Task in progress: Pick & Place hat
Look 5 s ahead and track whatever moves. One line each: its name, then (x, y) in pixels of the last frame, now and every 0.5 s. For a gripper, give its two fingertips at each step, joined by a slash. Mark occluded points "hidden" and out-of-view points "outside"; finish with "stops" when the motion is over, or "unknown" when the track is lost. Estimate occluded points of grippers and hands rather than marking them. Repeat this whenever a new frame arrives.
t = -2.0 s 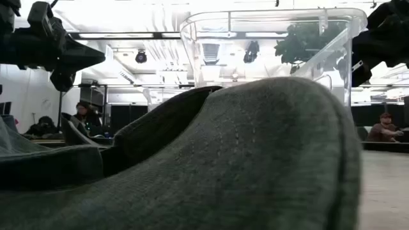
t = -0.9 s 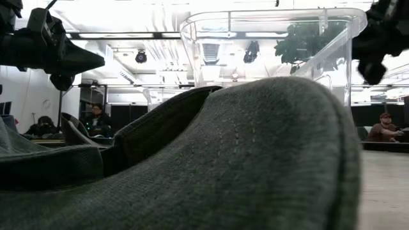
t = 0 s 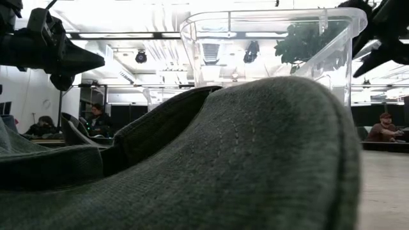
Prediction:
dark grey visor hat: hidden hidden hidden hidden hidden hidden (268, 75) (241, 39) (215, 18) (208, 15) (209, 19)
robot's left gripper: (103, 69)/(103, 67) (103, 69)/(103, 67) (103, 69)/(103, 67) (103, 68)/(103, 67) (103, 68)/(103, 67) (103, 67)/(103, 66) (104, 64)/(103, 62) (104, 41)/(103, 38) (114, 13)/(113, 9) (139, 8)/(138, 1) (160, 14)/outside
robot's right gripper: (335, 75)/(348, 83) (317, 104)/(335, 118) (303, 112)/(318, 124) (293, 120)/(308, 130) (298, 137)/(310, 144) (303, 130)/(304, 130) (289, 84)/(289, 84) (252, 36)/(252, 37) (229, 12)/(229, 13) (227, 14)/(228, 14) (230, 11)/(230, 11)

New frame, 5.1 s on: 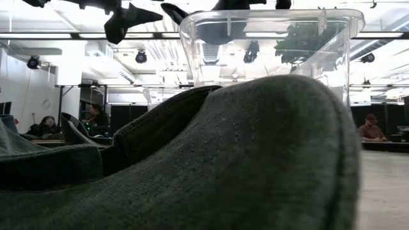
dark grey visor hat: (210, 20) (208, 16) (207, 13) (201, 8) (193, 3) (191, 5) (177, 3) (176, 17) (181, 68) (186, 81) (184, 83)
robot's left gripper: (161, 17)/(164, 1) (168, 17)/(174, 4) (173, 16)/(180, 4) (173, 17)/(180, 5) (175, 14)/(181, 2) (178, 7)/(178, 7) outside (164, 20)/(164, 20) (169, 70)/(169, 70) (167, 83)/(167, 83) (167, 84)/(168, 83)
robot's right gripper: (231, 9)/(231, 10) (231, 5)/(231, 6) (229, 1)/(229, 1) outside outside outside outside outside outside stops

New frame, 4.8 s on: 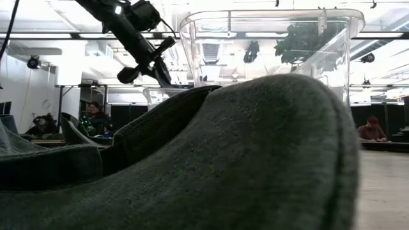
dark grey visor hat: (183, 84) (185, 81) (171, 77) (169, 79) (174, 85) (176, 87) (177, 87) hidden hidden hidden hidden
robot's left gripper: (167, 84)/(168, 83) (170, 82)/(170, 81) (169, 82)/(172, 79) (168, 83)/(174, 78) (164, 87)/(170, 82) (163, 86)/(170, 81) (162, 83)/(169, 78) (176, 61)/(182, 56) (194, 62)/(199, 55) (185, 34)/(191, 25) (114, 23)/(124, 13)
robot's right gripper: outside outside outside outside outside outside outside outside outside (278, 4)/(279, 11) outside

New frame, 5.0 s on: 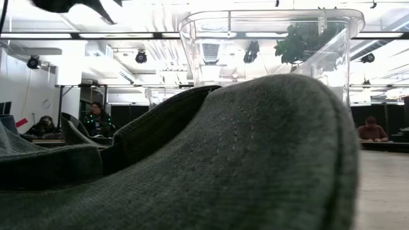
navy blue visor hat: (5, 131) (5, 131) (5, 131) (5, 131) (5, 132) (5, 133) (24, 134) (51, 134) (74, 131) (88, 131) (85, 134)
robot's left gripper: (114, 23)/(124, 13) outside outside outside outside outside outside (56, 123)/(58, 123) (109, 114)/(113, 114) (110, 114)/(119, 113) (116, 86)/(139, 81)

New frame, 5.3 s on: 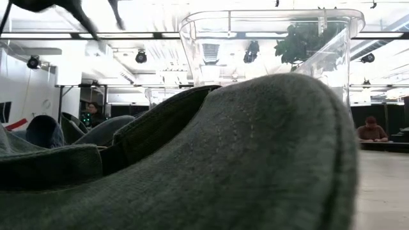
navy blue visor hat: (83, 136) (83, 136) (83, 136) (83, 136) (85, 136) (93, 137) (101, 116) (109, 81) (117, 47) (144, 9) (158, 4)
olive green visor hat: (198, 160) (198, 160) (198, 160) (198, 160) (201, 159) (218, 156) (224, 154) stops
robot's left gripper: (99, 40)/(120, 31) (18, 79)/(46, 73) outside/(14, 112) (5, 140)/(32, 132) (19, 149)/(43, 138) (33, 150)/(52, 137) (41, 145)/(46, 141) (55, 125)/(56, 125) (69, 53)/(69, 52) outside (151, 1)/(151, 1)
robot's right gripper: outside outside outside outside outside outside (321, 6)/(316, 13) (334, 41)/(329, 46) (340, 32)/(335, 40) stops

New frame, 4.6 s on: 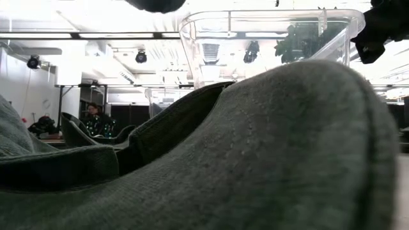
navy blue visor hat: (150, 2) (160, 5) (185, 6) hidden hidden hidden hidden (180, 66) (180, 90) (176, 94) (174, 98)
robot's left gripper: outside (156, 4)/(157, 4) (177, 6)/(177, 6) outside outside outside (185, 14)/(185, 14) (167, 59)/(167, 59) (169, 82)/(170, 82) (168, 83)/(169, 83) (166, 84)/(171, 82)

